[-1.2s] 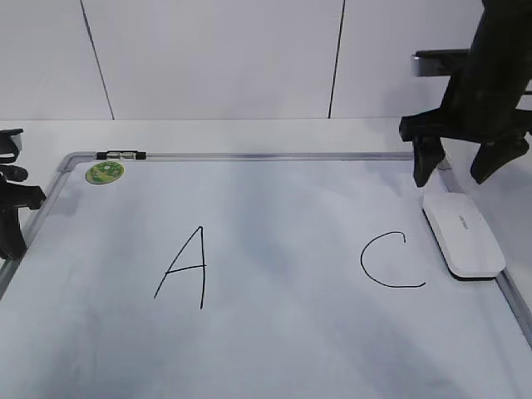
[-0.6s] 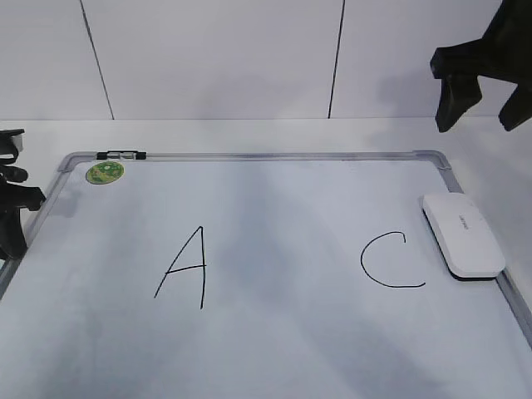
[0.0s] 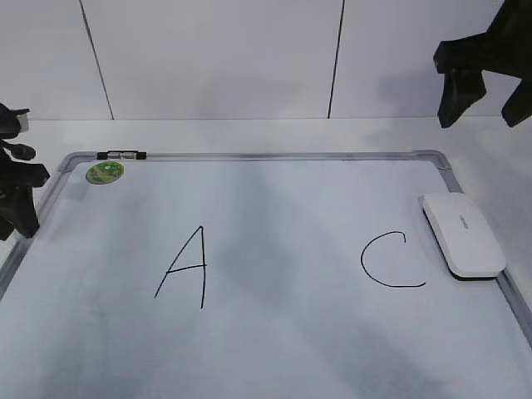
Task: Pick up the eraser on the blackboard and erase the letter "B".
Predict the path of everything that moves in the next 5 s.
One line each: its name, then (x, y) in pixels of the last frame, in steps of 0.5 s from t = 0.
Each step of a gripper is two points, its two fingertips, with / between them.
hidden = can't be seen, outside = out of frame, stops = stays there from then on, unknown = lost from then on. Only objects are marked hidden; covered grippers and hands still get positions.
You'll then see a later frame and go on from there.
robot's left gripper: (50, 218)/(71, 217) (29, 219)/(52, 219) (1, 153)/(26, 153) outside outside outside stops
robot's right gripper: (450, 121)/(506, 119) (467, 87)/(526, 88) (527, 75)/outside outside outside stops

